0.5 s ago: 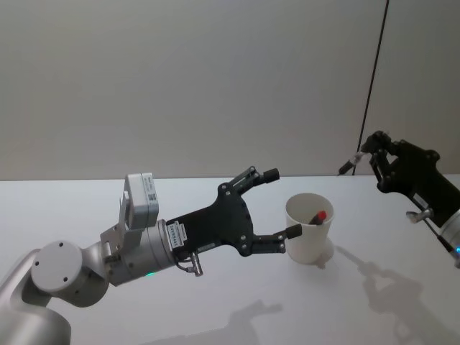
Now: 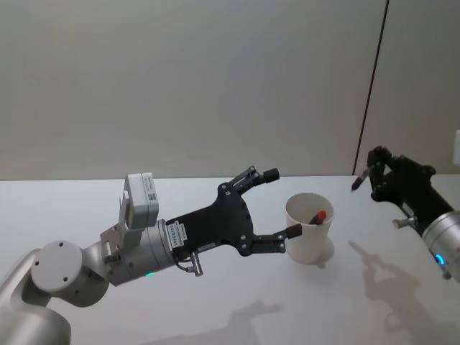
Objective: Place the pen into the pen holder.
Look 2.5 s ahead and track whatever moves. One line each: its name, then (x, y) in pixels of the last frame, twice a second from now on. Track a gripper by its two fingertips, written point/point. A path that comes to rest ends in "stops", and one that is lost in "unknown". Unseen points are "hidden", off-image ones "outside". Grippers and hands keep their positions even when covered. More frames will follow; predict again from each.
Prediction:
black-capped marker pen: (369, 170) (355, 183) (349, 180) (329, 202) (306, 234) (306, 234)
right gripper: (371, 157)/(378, 151) (357, 169)/(364, 164) (353, 165)/(361, 160) (340, 168)/(355, 163) (323, 175)/(354, 168) (316, 178)/(356, 169)

